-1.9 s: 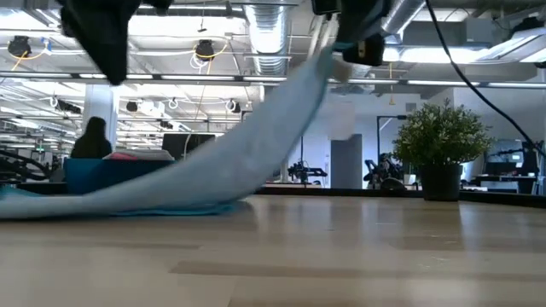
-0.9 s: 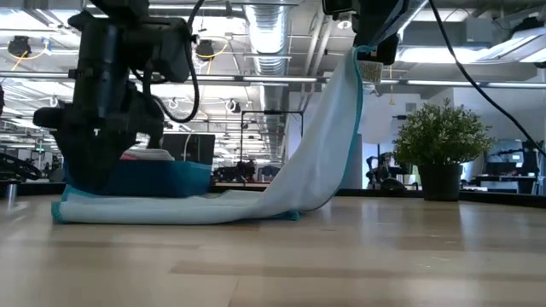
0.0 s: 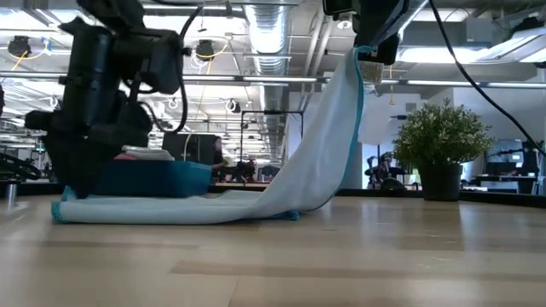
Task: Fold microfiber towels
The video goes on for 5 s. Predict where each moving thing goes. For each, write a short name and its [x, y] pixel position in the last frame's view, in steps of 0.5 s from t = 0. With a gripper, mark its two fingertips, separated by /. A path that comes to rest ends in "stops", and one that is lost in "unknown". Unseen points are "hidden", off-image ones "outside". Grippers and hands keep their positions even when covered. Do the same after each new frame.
light blue microfiber towel: [247, 177] [250, 188] [252, 198] [254, 209] [252, 209] [251, 210] [251, 210] [250, 210] [248, 208] [243, 207] [242, 207]
robot's left gripper: [70, 191]/[82, 197] [66, 202]/[67, 202] [66, 202]/[66, 202] [59, 202]/[59, 202] [49, 203]/[49, 203] stops
robot's right gripper: [363, 50]/[363, 51] [362, 53]/[362, 55] [364, 67]/[363, 78] [319, 125]/[327, 140] [293, 171]/[306, 185] [281, 173]/[295, 184] [281, 174]/[296, 185] [283, 186]/[298, 197] [273, 186]/[284, 198] [258, 177]/[269, 190] [264, 186]/[265, 187]

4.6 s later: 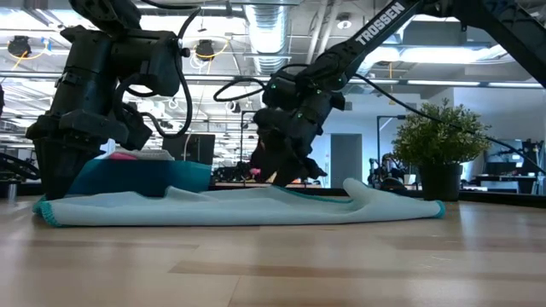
light blue microfiber towel: [242, 207] [242, 206] [243, 196] [239, 158] [283, 132] [295, 121] [302, 131] [299, 146] [306, 165] [319, 174] [331, 179]
robot's left gripper: [51, 203]/[51, 203] [51, 203]/[51, 203] [84, 172]/[84, 172] [126, 87]/[126, 87] [189, 55]/[189, 55] [224, 36]/[224, 36] [216, 45]/[216, 45] [175, 69]/[175, 69] [161, 128]/[161, 128] [190, 141]/[190, 141] [214, 145]/[214, 145]
robot's right gripper: [259, 181]/[271, 192] [262, 184]/[263, 185] [264, 152]/[264, 152] [297, 89]/[297, 89] [336, 53]/[336, 53] [345, 45]/[346, 45] [373, 64]/[373, 64] [407, 96]/[407, 96] [443, 114]/[443, 114] [428, 140]/[428, 140] [410, 149]/[410, 148]

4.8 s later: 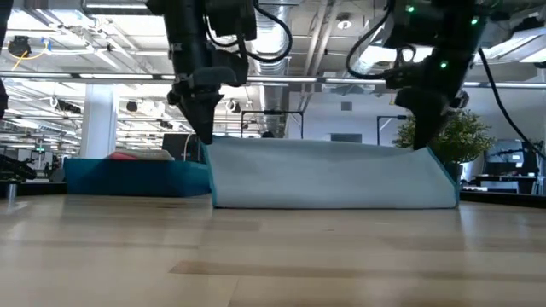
light blue microfiber towel: [327, 177] [338, 182] [340, 183] [339, 191] [338, 199] [338, 199] [338, 199] [324, 192] [310, 186] [271, 182] [254, 180]
robot's left gripper: [206, 144]/[206, 144] [216, 163]/[216, 163] [218, 172]/[218, 172] [232, 167]/[236, 169] [247, 149]/[253, 146] [251, 123]/[258, 117] [252, 122]/[259, 115] [254, 105]/[261, 96] [254, 80]/[262, 69] [257, 65]/[265, 54] [241, 59]/[249, 50]
robot's right gripper: [418, 149]/[418, 149] [407, 149]/[407, 149] [404, 149]/[405, 149] [400, 150]/[404, 147] [434, 156]/[423, 160] [445, 195]/[430, 191] [446, 210]/[437, 205] [403, 183]/[402, 183] [332, 147]/[332, 147] [269, 139]/[269, 139] [248, 129]/[248, 129]

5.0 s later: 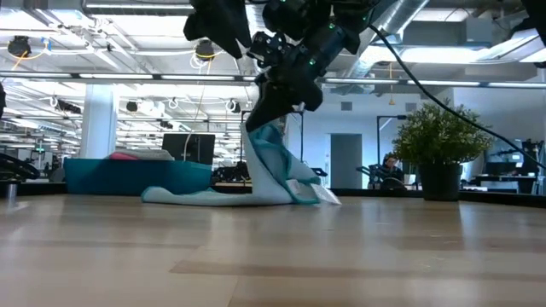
light blue microfiber towel: [254, 180] [237, 177] [235, 179] [237, 181] [237, 181] [237, 181] [237, 181] [234, 180] [220, 183] [200, 185] [192, 186]
robot's left gripper: [241, 59]/[249, 50] [184, 66]/[193, 62] [199, 98]/[209, 93] [226, 124]/[237, 118] [226, 133]/[238, 129] [237, 132]/[248, 125] [236, 131]/[247, 126] [240, 129]/[240, 129] [209, 145]/[209, 145] [165, 153]/[165, 153] [160, 155]/[165, 155]
robot's right gripper: [248, 129]/[248, 129] [237, 118]/[237, 118] [240, 122]/[240, 122] [244, 126]/[244, 126] [244, 125]/[244, 125] [244, 125]/[244, 125] [244, 125]/[244, 125] [244, 125]/[243, 124] [270, 130]/[267, 127] [295, 97]/[291, 97] [296, 99]/[292, 98]

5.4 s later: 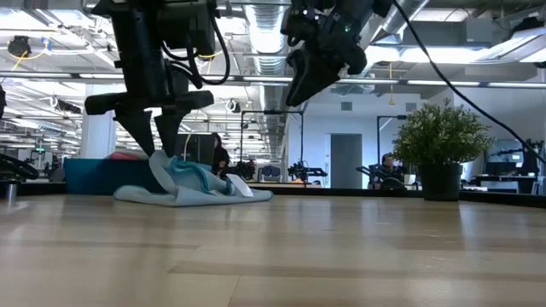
light blue microfiber towel: [192, 186] [189, 188] [189, 188] [189, 188] [189, 188] [193, 187] [200, 181] [206, 173] [202, 180] [193, 193] [193, 193]
robot's left gripper: [154, 156]/[170, 157] [155, 121]/[170, 121] [164, 90]/[180, 87] [163, 91]/[178, 88] [163, 91]/[178, 88] [163, 91]/[178, 88] [157, 92]/[172, 89] [151, 93]/[167, 91] [150, 93]/[166, 91] [120, 120]/[140, 118] [110, 187]/[132, 184]
robot's right gripper: [294, 105]/[288, 104] [252, 124]/[246, 120] [230, 166]/[224, 159] [222, 178]/[215, 168] [230, 190]/[225, 180] [224, 168]/[224, 166] [230, 137]/[230, 135] [233, 117]/[234, 116] [234, 120]/[236, 115] [265, 98]/[266, 97] [275, 67]/[276, 70]

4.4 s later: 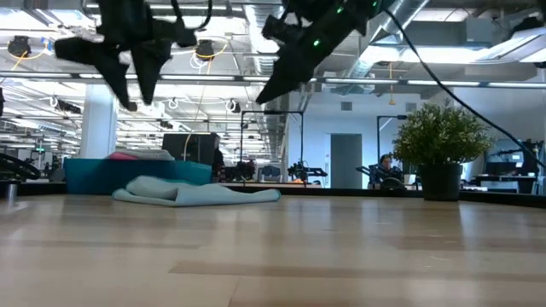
light blue microfiber towel: [193, 193] [193, 193] [193, 193] [195, 193] [198, 192] [201, 192] [203, 194] [214, 194] [216, 191] [210, 180] [181, 164]
robot's left gripper: [131, 105]/[149, 103] [108, 177]/[129, 176] [112, 198]/[134, 194] [129, 195]/[150, 189] [140, 190]/[160, 183] [146, 188]/[165, 181] [146, 188]/[165, 180] [154, 202]/[167, 198] [184, 190]/[185, 190] [183, 150]/[183, 150] [161, 115]/[161, 115]
robot's right gripper: [256, 105]/[258, 103] [275, 69]/[276, 72] [274, 67]/[274, 70] [274, 67]/[274, 70] [274, 67]/[274, 70] [274, 67]/[274, 70] [273, 67]/[273, 69] [268, 62]/[269, 65] stops

